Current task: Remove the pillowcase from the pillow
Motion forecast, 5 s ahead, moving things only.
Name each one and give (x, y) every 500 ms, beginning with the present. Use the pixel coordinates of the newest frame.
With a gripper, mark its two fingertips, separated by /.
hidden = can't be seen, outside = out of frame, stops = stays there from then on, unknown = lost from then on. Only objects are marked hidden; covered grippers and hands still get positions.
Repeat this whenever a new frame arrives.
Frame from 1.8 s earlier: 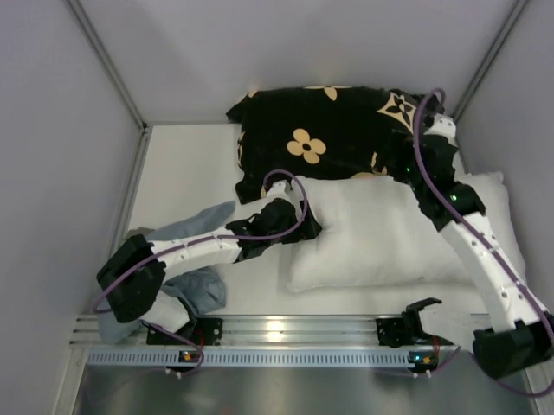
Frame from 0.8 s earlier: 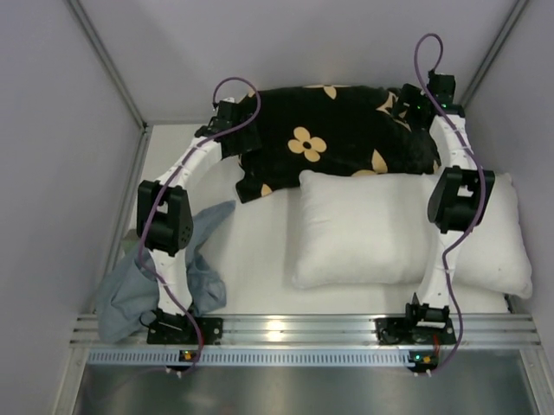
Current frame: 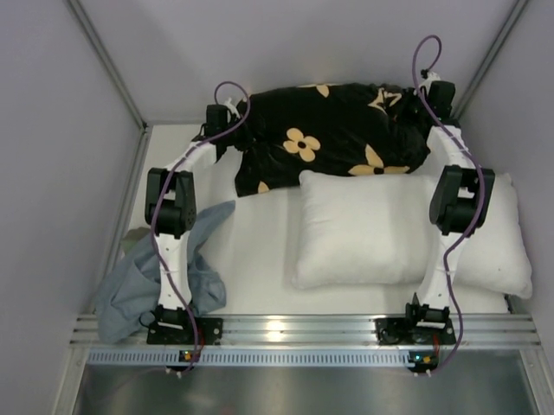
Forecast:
black floral pillowcase: (329, 135) (327, 108) (320, 117) (287, 120) (288, 129) (308, 124) (281, 145) (251, 187) (239, 215) (238, 220) (228, 211)
white pillow insert: hidden hidden (322, 119) (291, 122) (290, 131) (310, 126) (284, 146) hidden hidden hidden hidden
blue-grey cloth: (164, 272) (164, 272) (164, 272) (164, 272) (164, 272) (164, 272) (164, 272) (162, 274) (159, 276) (156, 277) (153, 277)
robot's left gripper: (267, 141)/(267, 140) (267, 154)/(269, 154) (279, 164)/(295, 158) (194, 178)/(222, 163) (174, 194)/(203, 183) (177, 191)/(204, 179) (156, 142)/(185, 124) (140, 153)/(170, 132) (169, 165)/(197, 151) (229, 209)/(259, 210) (207, 200)/(238, 195)
robot's right gripper: (381, 110)/(381, 110) (315, 81)/(315, 81) (237, 139)/(237, 139) (209, 176)/(209, 176) (222, 179)/(222, 179) (261, 164)/(261, 164) (228, 248)/(236, 223) (235, 301)/(234, 269) (262, 275)/(278, 246) (295, 229)/(319, 217) (254, 221)/(275, 213)

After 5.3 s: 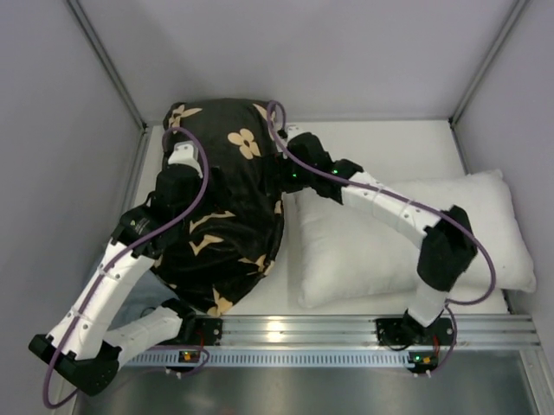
black floral pillowcase: (221, 203) (224, 203) (224, 203) (224, 203) (224, 203) (224, 203) (224, 203) (235, 200) (248, 197) stops
plain white pillow: (412, 240) (412, 240) (407, 227) (392, 178) (390, 143) stops
robot's left gripper: (199, 198)/(231, 193) (213, 197)/(243, 193) (219, 202)/(248, 199) (219, 203)/(248, 201) (220, 208)/(250, 205) (216, 200)/(247, 197) (211, 193)/(242, 190) (220, 193)/(250, 192) (260, 198)/(291, 210) (272, 198)/(300, 218) (282, 194)/(282, 194)
robot's right gripper: (261, 186)/(288, 180) (355, 199)/(388, 205) (363, 226)/(394, 234) (336, 154)/(364, 155) (343, 138)/(372, 139) (275, 265)/(299, 252) (254, 263)/(274, 252) (272, 246)/(272, 246) (316, 200)/(326, 200) (343, 196)/(369, 199) (342, 220)/(363, 220)

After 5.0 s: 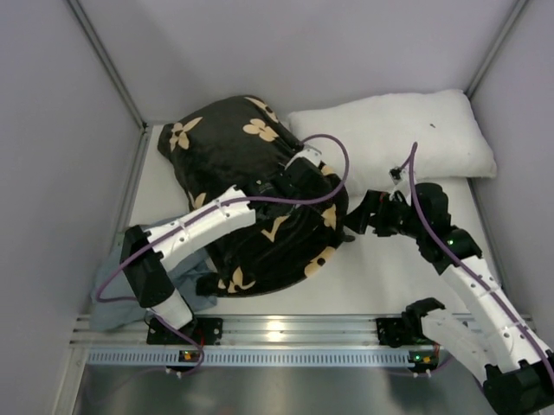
black floral pillowcase: (251, 197) (244, 190) (244, 190) (242, 190) (238, 189) (239, 191) (242, 195) stops
robot's left gripper: (282, 193)/(282, 193) (287, 182)/(287, 182) (292, 189)/(292, 189) (288, 184)/(288, 184) (255, 163)/(255, 163) (272, 148)/(272, 148) (288, 137)/(288, 137) (280, 144)/(286, 143) (262, 141)/(288, 141) (308, 194)/(325, 202) (293, 191)/(321, 205)
robot's right gripper: (342, 220)/(363, 221) (293, 226)/(309, 230) (284, 202)/(302, 213) (308, 216)/(308, 216) (335, 222)/(335, 222) (326, 220)/(345, 222) (318, 181)/(345, 179) (322, 173)/(334, 173) (328, 176)/(328, 176) (328, 178)/(328, 178) (331, 183)/(331, 183)

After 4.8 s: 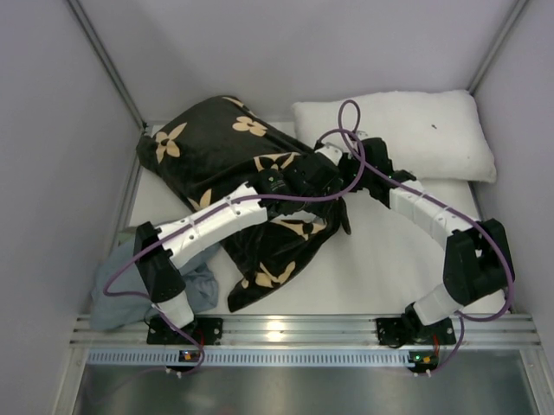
black floral pillowcase: (242, 195) (242, 195) (241, 197) (235, 207) (230, 209) (247, 197) (246, 197) (245, 197) (243, 193) (236, 182) (233, 187)
white pillow insert: (242, 183) (242, 183) (241, 186) (236, 200) (232, 203) (248, 190) (248, 190) (248, 188) (248, 181) (246, 168) (245, 178)
robot's left gripper: (300, 193)/(324, 205) (287, 199)/(314, 215) (291, 204)/(291, 205) (260, 218)/(261, 218) (269, 206)/(269, 207) (286, 186)/(286, 186) (298, 188)/(299, 188) (303, 189)/(304, 189) (305, 173)/(306, 173) (293, 139)/(294, 139) (280, 140)/(281, 140)
robot's right gripper: (329, 183)/(329, 183) (332, 186)/(332, 186) (330, 190)/(330, 190) (316, 182)/(316, 182) (303, 227)/(315, 227) (333, 187)/(357, 193) (316, 188)/(337, 201) (306, 192)/(328, 203) (302, 217)/(302, 217) (285, 249)/(285, 249) (298, 237)/(299, 237)

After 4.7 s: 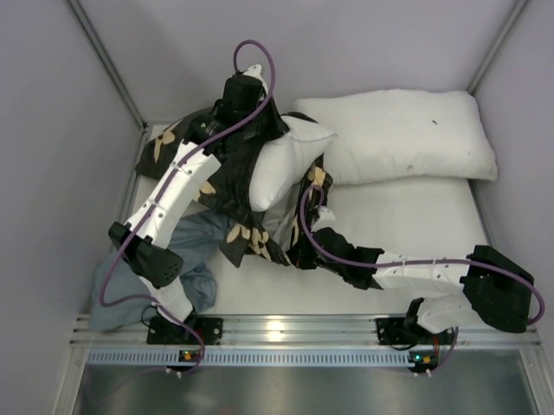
black floral pillowcase: (232, 177) (234, 196) (242, 210) (247, 214) (247, 214) (245, 214) (243, 213) stops
white pillow insert: (244, 163) (247, 191) (250, 210) (251, 214) (251, 214) (251, 214) (250, 213) (259, 214) (283, 213) (289, 209) (279, 210)
blue-grey cloth: (154, 277) (154, 277) (154, 277) (154, 277) (154, 277) (154, 277) (154, 277) (154, 277) (161, 276) (168, 275) (168, 275)
robot's left gripper: (286, 128)/(286, 128) (280, 164)/(280, 164) (296, 212)/(315, 220) (316, 165)/(338, 176) (325, 196)/(346, 208) (328, 207)/(329, 208) (321, 195)/(321, 195) (312, 187)/(312, 187) (240, 168)/(240, 168) (267, 196)/(292, 198) (272, 241)/(299, 250)
robot's right gripper: (285, 255)/(285, 255) (308, 219)/(329, 224) (340, 210)/(360, 216) (342, 234)/(360, 244) (344, 234)/(359, 247) (340, 230)/(352, 244) (334, 220)/(343, 233) (317, 224)/(317, 224) (375, 194)/(375, 194) (356, 176)/(367, 186) (353, 193)/(372, 200)

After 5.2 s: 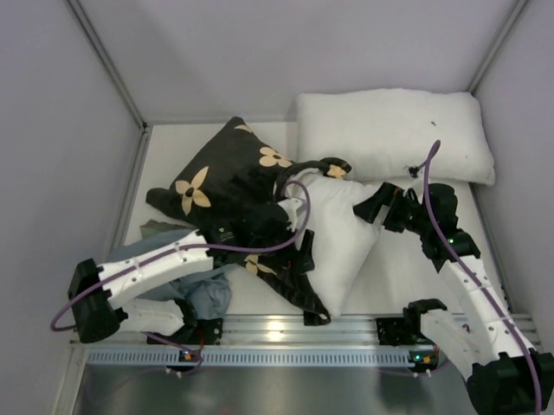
black floral pillowcase: (242, 209) (242, 209) (237, 195) (238, 180) (238, 181) (238, 182) (249, 190) (254, 202) (249, 209) stops
white pillow insert: (277, 211) (277, 211) (277, 201) (284, 184) (284, 183) (284, 183) (314, 182) (321, 186) (312, 202) stops
robot's left gripper: (287, 256)/(313, 268) (290, 269)/(314, 279) (278, 240)/(279, 240) (286, 216)/(286, 216) (297, 215)/(297, 215) (299, 215)/(299, 215) (269, 211)/(269, 211) (252, 205)/(273, 205) (271, 155)/(297, 155) (302, 165)/(330, 172) (265, 167)/(265, 167)
robot's right gripper: (352, 209)/(372, 215) (352, 202)/(371, 212) (355, 203)/(374, 213) (345, 220)/(360, 228) (323, 237)/(336, 245) (322, 238)/(322, 238) (363, 206)/(364, 206) (380, 193)/(381, 194) (365, 232)/(366, 232) (363, 234)/(364, 234) (370, 226)/(370, 226)

